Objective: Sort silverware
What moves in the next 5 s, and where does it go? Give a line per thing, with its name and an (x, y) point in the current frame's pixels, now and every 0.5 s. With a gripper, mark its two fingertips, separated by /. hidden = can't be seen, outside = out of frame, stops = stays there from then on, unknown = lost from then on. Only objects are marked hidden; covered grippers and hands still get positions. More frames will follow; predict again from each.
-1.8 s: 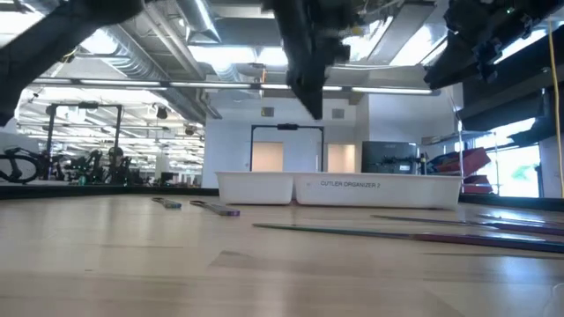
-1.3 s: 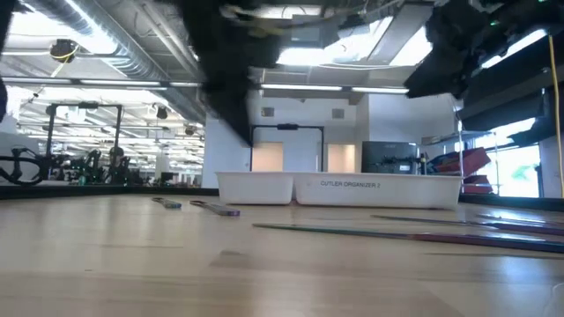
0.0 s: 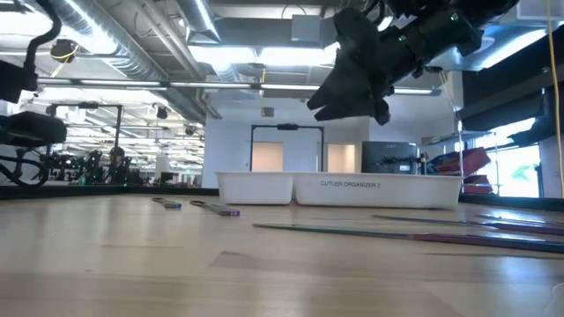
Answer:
iridescent fork: hidden hidden hidden hidden (217, 103) (303, 124) (337, 149) (326, 173) hidden hidden hidden
robot's left gripper: outside outside outside outside (133, 140)/(133, 140) (316, 120)/(316, 120) (341, 145)/(341, 145) (320, 180)/(320, 180) (317, 182)/(317, 182) (304, 168)/(305, 168) (309, 151)/(311, 151)
robot's right gripper: (309, 107)/(315, 117) (312, 113)/(319, 122) (315, 116)/(321, 125) (322, 127)/(328, 133) (366, 83)/(371, 87) (423, 95)/(426, 95) (437, 106)/(443, 104) (438, 118)/(446, 115) (446, 138)/(454, 136) (420, 120)/(429, 119) (406, 111)/(412, 113)

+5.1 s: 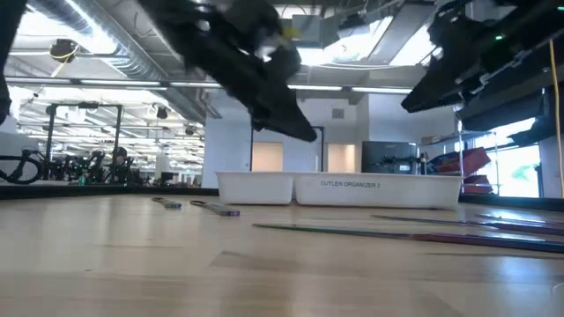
iridescent table knife: (425, 237) (425, 237) (425, 237) (426, 238) (429, 239) (430, 240) (429, 240) (426, 240) (426, 240) (427, 238) (428, 206)
robot's left gripper: (313, 141)/(315, 140) (324, 142)/(323, 139) (330, 175)/(329, 175) (341, 214)/(341, 214) (335, 271)/(335, 271) (333, 273)/(333, 273) (332, 274)/(332, 274) (329, 278)/(329, 278) (351, 185)/(350, 185) (354, 47)/(362, 35) (339, 3)/outside
robot's right gripper: (403, 107)/(407, 111) (451, 102)/(441, 112) (436, 138)/(428, 148) outside/(540, 155) outside/(542, 229) outside/(554, 265) outside/(560, 278) outside outside/(562, 281) outside/(553, 253) (557, 212)/(545, 209)

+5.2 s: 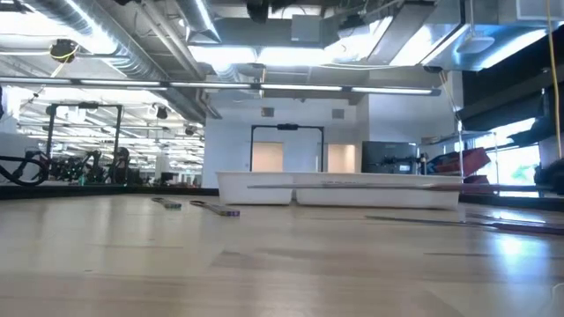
iridescent table knife: (428, 187) (376, 157) (323, 128) (295, 122) (307, 145) (300, 165) hidden hidden hidden hidden hidden
robot's left gripper: outside outside (227, 43)/(226, 32) (222, 58)/(221, 48) (221, 89)/(227, 84) (221, 95)/(227, 90) (220, 114)/(224, 111) (209, 140)/(203, 141) (200, 179)/(195, 181) (223, 195)/(223, 195) (218, 212)/(218, 212)
robot's right gripper: (549, 189)/(538, 186) (437, 125)/(437, 124) (356, 116)/(358, 116) (318, 116)/(318, 117) (338, 144)/(338, 144) (318, 161)/(317, 161) (321, 169)/(320, 168) (315, 123)/(314, 123) (318, 107)/(318, 107) (347, 110)/(347, 111) (392, 105)/(391, 106)

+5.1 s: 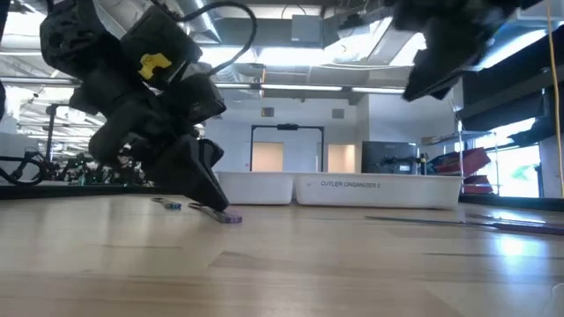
iridescent table knife: (215, 213) (218, 214) (221, 215) (225, 217) (225, 217) (224, 217) (219, 217) (206, 216) (198, 216) stops
robot's left gripper: (222, 212)/(222, 212) (343, 164)/(343, 164) (275, 139)/(275, 139) (183, 190)/(183, 190) (210, 184)/(210, 184) (217, 212)/(217, 212) (193, 228)/(193, 228) (168, 237)/(168, 237) (160, 239)/(160, 239) (178, 215)/(178, 215) (172, 171)/(172, 171)
robot's right gripper: (405, 97)/(404, 99) (533, 65)/(529, 69) (418, 82)/(417, 83) (298, 111)/(298, 111) (271, 140)/(271, 140) (282, 158)/(282, 158) (287, 166)/(287, 166) (294, 175)/(294, 175) (295, 174)/(295, 174) (297, 152)/(297, 152) (283, 119)/(284, 123)

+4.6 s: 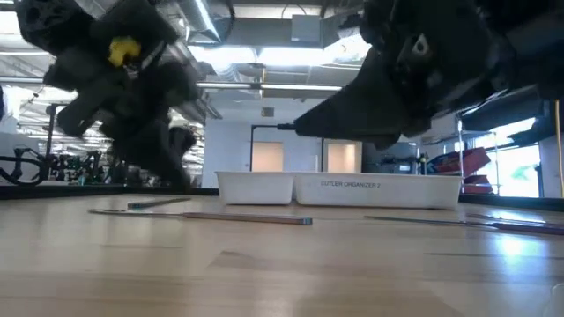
robot's left gripper: (188, 193)/(188, 193) (168, 165)/(168, 165) (134, 182)/(134, 182) (142, 187)/(142, 187) (134, 212)/(134, 212) (130, 222)/(130, 222) (127, 225)/(127, 225) (127, 225)/(127, 225) (128, 225)/(128, 225) (127, 226)/(127, 226) (121, 227)/(121, 227)
robot's right gripper: (295, 133)/(295, 133) (283, 127)/(286, 132) (261, 158)/(276, 162) (231, 197)/(252, 196) (235, 208)/(255, 205) (243, 223)/(263, 219) (249, 247)/(258, 240) (252, 255)/(261, 247) (252, 260)/(262, 252) (255, 262)/(262, 256) (257, 259)/(260, 256)

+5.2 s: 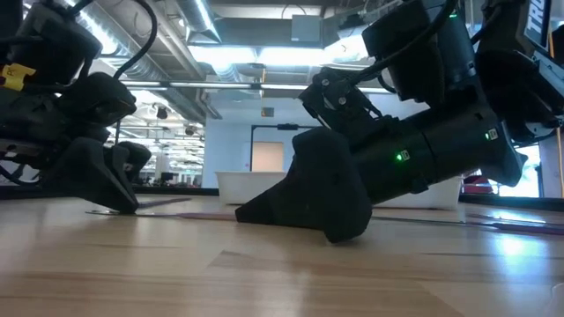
iridescent table knife: (196, 216) (197, 216) (213, 197) (227, 152) (249, 107) (289, 121) (318, 131) hidden hidden hidden hidden
iridescent utensil: (159, 203) (159, 203) (159, 203) (159, 203) (159, 203) (159, 203) (159, 203) (159, 203) (157, 203) (150, 204) (145, 204)
robot's left gripper: (122, 224)/(122, 224) (166, 133)/(164, 132) (200, 25)/(199, 23) outside outside (204, 88)/(203, 88) (216, 115)/(216, 114) (214, 123)/(214, 123) (209, 137)/(209, 137) (172, 187)/(172, 188) (114, 215)/(112, 215)
robot's right gripper: (257, 258)/(260, 255) (255, 253)/(258, 250) (258, 217)/(260, 215) (264, 147)/(267, 147) (274, 99)/(276, 100) (305, 119)/(305, 120) (329, 135)/(329, 135) (324, 174)/(324, 174) (322, 169)/(322, 170) (309, 119)/(307, 121) (286, 94)/(285, 97)

